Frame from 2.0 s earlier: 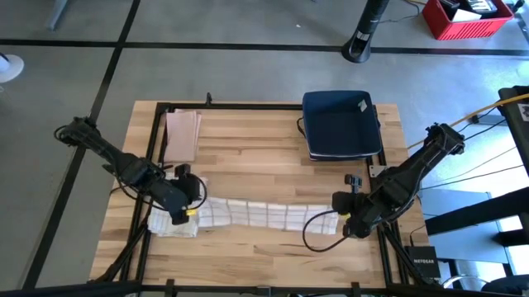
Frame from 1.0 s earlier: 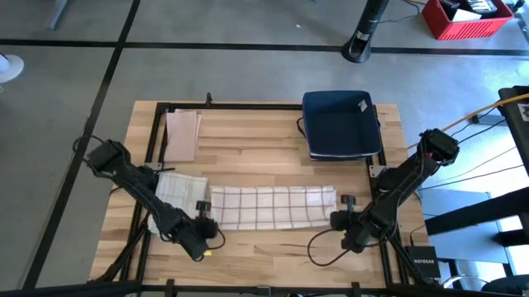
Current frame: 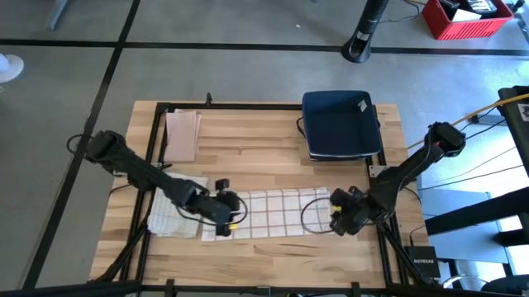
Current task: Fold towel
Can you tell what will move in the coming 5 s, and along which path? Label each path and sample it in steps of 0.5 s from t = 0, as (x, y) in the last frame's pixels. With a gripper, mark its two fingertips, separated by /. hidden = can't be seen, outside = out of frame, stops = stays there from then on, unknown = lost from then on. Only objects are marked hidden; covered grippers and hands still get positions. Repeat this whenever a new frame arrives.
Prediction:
robot's left gripper: (239, 205)/(240, 213) (258, 206)/(258, 214) (258, 205)/(259, 213) (259, 205)/(259, 212) (261, 204)/(261, 212) (270, 202)/(270, 210) (290, 210)/(290, 218) (290, 210)/(290, 218) (265, 205)/(264, 212) (267, 212)/(267, 220) (275, 203)/(276, 211)
robot's right gripper: (331, 216)/(335, 208) (330, 213)/(335, 209) (326, 212)/(334, 208) (325, 212)/(333, 208) (320, 209)/(325, 208) (318, 207)/(319, 207) (315, 206)/(316, 206) (299, 202)/(299, 202) (295, 202)/(296, 202) (289, 204)/(289, 204) (277, 211)/(277, 211)

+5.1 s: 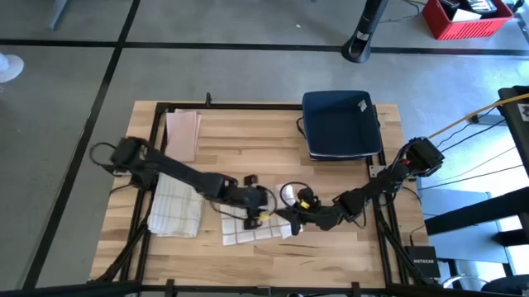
white towel with brown checks: (260, 217) (258, 217) (257, 217) (256, 216) (255, 216) (255, 216) (255, 216) (255, 215) (255, 214) (253, 209) (250, 201)
robot's left gripper: (268, 203)/(268, 211) (229, 217)/(231, 225) (232, 215)/(234, 222) (232, 216)/(234, 223) (232, 216)/(234, 223) (221, 218)/(222, 226) (224, 207)/(225, 215) (233, 209)/(234, 217) (228, 199)/(230, 207) stops
robot's right gripper: (276, 211)/(276, 211) (273, 211)/(273, 211) (249, 216)/(249, 215) (240, 216)/(240, 216) (239, 216)/(239, 216) (237, 217)/(240, 215) (230, 221)/(234, 215) (251, 234)/(252, 223) (271, 243)/(273, 233) (271, 240)/(273, 229) (271, 222)/(274, 213)

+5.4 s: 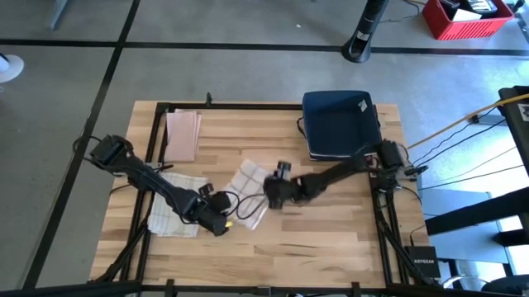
white towel with brown checks: (248, 194) (248, 182) (247, 170) (243, 152) (241, 144) stops
white towel with pale stripes: (177, 205) (177, 205) (177, 205) (177, 205) (177, 205) (177, 205) (177, 205) (177, 207) (178, 209) (212, 222) (235, 229)
robot's left gripper: (225, 205)/(227, 213) (244, 194)/(245, 201) (246, 176)/(247, 183) (238, 152)/(239, 159) (235, 149)/(236, 156) (197, 163)/(200, 173) (190, 172)/(191, 181) (190, 179)/(190, 188) (189, 185)/(189, 186) (218, 197)/(218, 198) (250, 200)/(250, 204)
robot's right gripper: (268, 187)/(270, 178) (270, 186)/(272, 176) (288, 197)/(292, 187) (292, 196)/(296, 187) (291, 192)/(295, 182) (283, 205)/(287, 196) stops

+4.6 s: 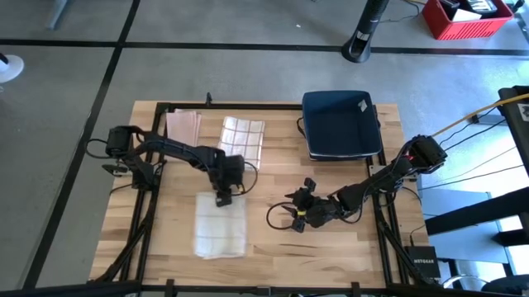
white towel with pale stripes: (221, 225) (238, 229) (246, 231) (246, 231) (246, 231) (247, 231) (248, 231) (248, 231) (247, 223) (241, 187) (237, 151)
robot's left gripper: (227, 198)/(227, 200) (250, 199)/(250, 205) (223, 196)/(224, 204) (222, 195)/(224, 202) (224, 201)/(225, 208) (227, 203)/(227, 207) (225, 205)/(225, 205) (226, 205)/(226, 205) (225, 201)/(225, 201) (220, 167)/(220, 167) (217, 128)/(217, 128)
robot's right gripper: (282, 206)/(285, 196) (280, 202)/(283, 192) (265, 201)/(267, 193) (257, 205)/(261, 192) (260, 207)/(263, 196) (261, 207)/(263, 197) (266, 204)/(268, 194) (265, 210)/(267, 201) (264, 200)/(264, 198) (252, 167)/(253, 165) (253, 129)/(254, 127)

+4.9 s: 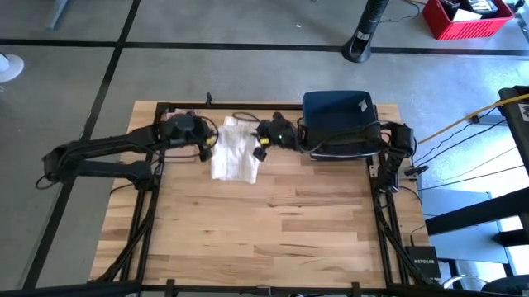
white towel with pale stripes: (236, 153) (240, 139) (241, 132) (244, 133) stops
pink towel: (182, 136) (182, 136) (182, 136) (182, 136) (182, 136) (182, 136) (182, 136) (193, 146) (199, 163) (204, 176) (204, 176)
robot's left gripper: (218, 134)/(218, 134) (220, 116)/(220, 116) (220, 106)/(220, 106) (224, 109)/(225, 110) (225, 106)/(228, 110) (208, 121)/(213, 127) (188, 143)/(193, 146) (198, 165)/(202, 168) (213, 194)/(217, 198) (236, 209)/(236, 216) (245, 192)/(242, 204)
robot's right gripper: (252, 134)/(253, 133) (257, 120)/(258, 119) (257, 110)/(259, 109) (263, 110)/(264, 109) (265, 111)/(270, 106) (264, 126)/(269, 117) (260, 176)/(262, 165) (268, 206)/(268, 194) stops

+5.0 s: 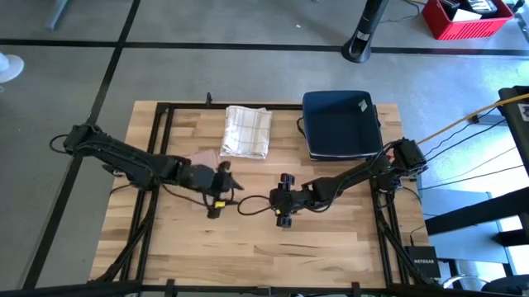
pink towel: (204, 176) (204, 176) (207, 177) (210, 179) (215, 181) (227, 188) (230, 191) (230, 192) (232, 191) (236, 189) (240, 188)
robot's left gripper: (245, 192)/(242, 204) (212, 201)/(213, 212) (208, 198)/(210, 207) (209, 196)/(210, 198) (228, 212)/(228, 212) (235, 221)/(235, 221) (236, 223)/(236, 223) (236, 222)/(236, 223) (224, 225)/(224, 234) (225, 220)/(226, 227) (222, 215)/(223, 216)
robot's right gripper: (270, 207)/(271, 195) (270, 206)/(272, 193) (270, 206)/(272, 193) (270, 206)/(272, 194) (266, 215)/(266, 202) (251, 226)/(246, 215) (244, 220)/(239, 210) (243, 220)/(242, 219) (245, 219)/(245, 219) stops

